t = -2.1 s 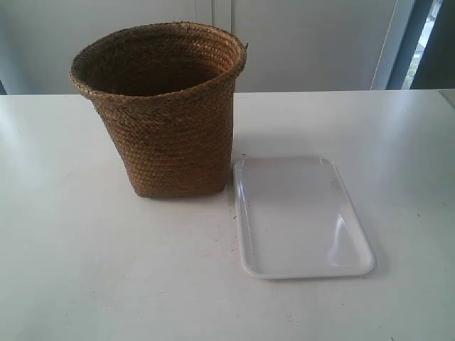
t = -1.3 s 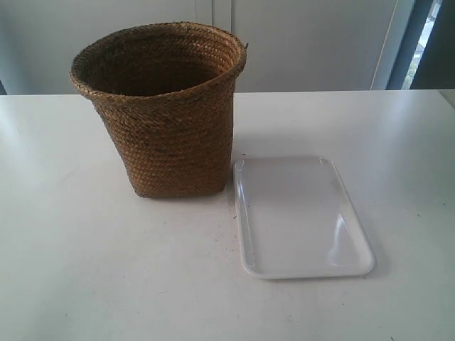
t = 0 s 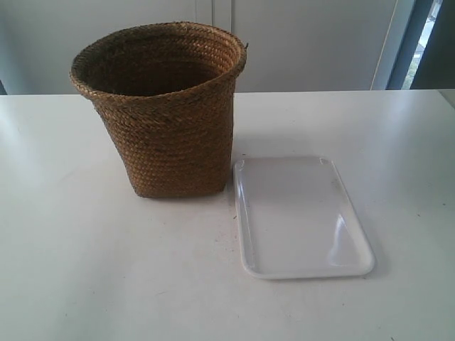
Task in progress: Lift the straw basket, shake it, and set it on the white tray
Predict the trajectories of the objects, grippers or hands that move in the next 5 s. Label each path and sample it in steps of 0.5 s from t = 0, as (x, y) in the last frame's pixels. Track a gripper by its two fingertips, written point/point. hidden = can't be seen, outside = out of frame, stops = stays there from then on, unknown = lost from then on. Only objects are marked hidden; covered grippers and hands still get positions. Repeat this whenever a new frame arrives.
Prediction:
woven straw basket: (164, 105) (164, 105) (164, 105) (164, 105) (164, 105) (164, 105) (167, 105) (169, 90) (171, 76) (173, 118) (171, 149)
red cylinders: hidden hidden hidden hidden hidden hidden hidden hidden (193, 126) (197, 170) (195, 183)
robot's left gripper: outside outside (51, 19)/(53, 18) (60, 26)/(69, 23) (54, 42)/(94, 28) (75, 65)/(111, 50) (93, 82)/(126, 65) (107, 84)/(116, 79) (88, 32)/(101, 29) (91, 108)/(105, 108) (78, 111)/(92, 112)
robot's right gripper: outside outside (297, 10)/(297, 10) (223, 27)/(237, 35) (201, 43)/(239, 65) (213, 49)/(250, 65) (213, 71)/(246, 86) (222, 74)/(227, 76) (261, 39)/(268, 40) (279, 139)/(286, 139) (286, 132)/(293, 132)

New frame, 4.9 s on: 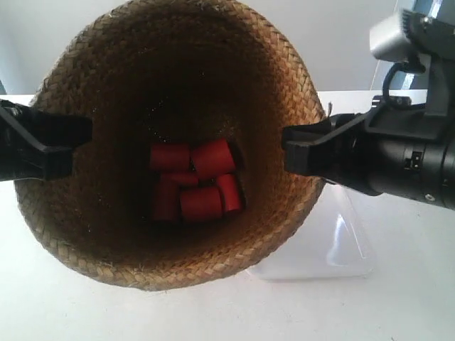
woven straw basket: (172, 148) (167, 147) (158, 114) (155, 141) (139, 142) (156, 137) (165, 135) (169, 134) (171, 158) (168, 158) (163, 133)
red cylinders: (195, 183) (194, 179) (191, 145) (203, 137) (168, 182) (183, 174) (191, 182) (194, 202) (192, 213) (193, 197) (197, 168)
robot's left gripper: (80, 118)/(93, 119) (68, 114)/(81, 114) (54, 69)/(67, 71) (69, 85)/(83, 85) (51, 89)/(65, 93) (66, 110)/(80, 112) (43, 95)/(57, 95) (58, 109)/(72, 109) (54, 82)/(68, 83) (92, 107)/(106, 110) (59, 58)/(73, 60)
robot's right gripper: (284, 140)/(291, 140) (284, 143)/(291, 142) (284, 108)/(291, 107) (261, 131)/(268, 130) (255, 112)/(262, 110) (282, 141)/(289, 140) (276, 141)/(283, 140) (298, 140)/(305, 139) (306, 116)/(313, 115) (254, 158)/(261, 156) (274, 99)/(281, 97)

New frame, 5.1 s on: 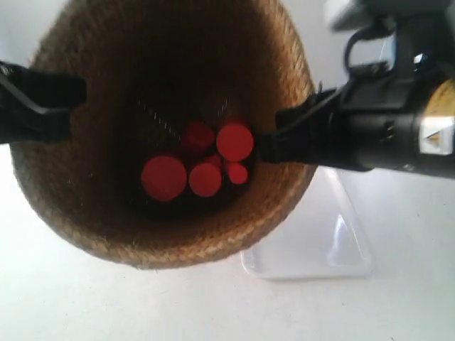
woven straw basket: (162, 128) (161, 155) (152, 130) (156, 134) (150, 128) (135, 147) (124, 133) (132, 117) (137, 110) (148, 98) (179, 87)
red cylinders: (198, 162) (186, 195) (185, 188) (185, 164) (184, 171) (170, 191) (159, 194) (161, 171) (169, 152) (185, 151) (210, 149)
robot's left gripper: (73, 80)/(87, 80) (77, 104)/(90, 105) (61, 82)/(75, 85) (68, 92)/(82, 94) (62, 94)/(77, 96) (27, 65)/(42, 69) (51, 84)/(66, 88) (35, 80)/(50, 84) (40, 88)/(56, 91) (12, 66)/(27, 69) (27, 71)/(43, 74)
robot's right gripper: (278, 125)/(285, 123) (270, 131)/(277, 130) (266, 115)/(274, 113) (274, 127)/(282, 125) (260, 120)/(268, 118) (259, 104)/(268, 101) (249, 123)/(258, 120) (225, 116)/(234, 113) (255, 117)/(263, 115) (224, 119)/(234, 117) (251, 125)/(260, 122)

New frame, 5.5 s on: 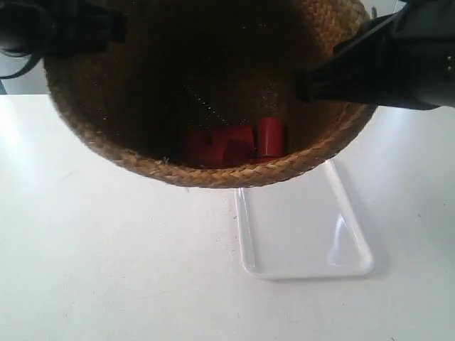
woven straw basket: (210, 77) (259, 111) (282, 120) (306, 131) (305, 149) (303, 149) (305, 150) stops
red cylinders: (235, 147) hidden hidden hidden hidden (313, 190) hidden hidden hidden hidden hidden
robot's left gripper: (89, 33)/(106, 32) (151, 82)/(166, 82) (176, 100)/(191, 99) (205, 104)/(219, 103) (213, 122)/(226, 121) (209, 120)/(227, 120) (193, 119)/(238, 120) (173, 92)/(222, 92) (160, 81)/(163, 82) (74, 114)/(77, 116) (61, 161)/(64, 162)
robot's right gripper: (339, 53)/(349, 51) (366, 89)/(374, 87) (387, 95)/(394, 94) (400, 105)/(408, 104) (390, 123)/(396, 122) (386, 123)/(395, 121) (370, 129)/(417, 117) (389, 86)/(438, 73) (409, 107)/(411, 106) (454, 46)/(454, 46) (454, 46)/(454, 46)

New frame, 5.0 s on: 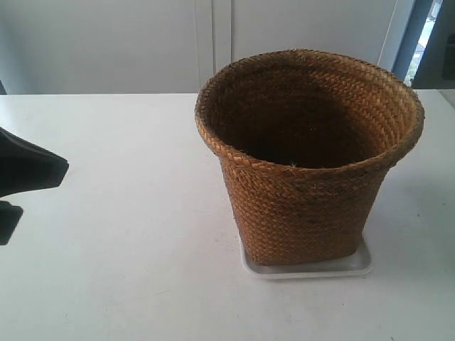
robot's left gripper: (61, 161)/(64, 162) (61, 161)/(64, 163) (26, 139)/(29, 140) outside outside outside outside outside outside stops

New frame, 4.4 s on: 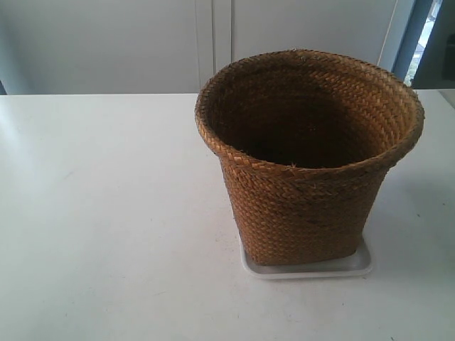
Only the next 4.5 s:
robot's right gripper: (454, 46)/(454, 46) (454, 46)/(454, 46) outside outside outside outside stops

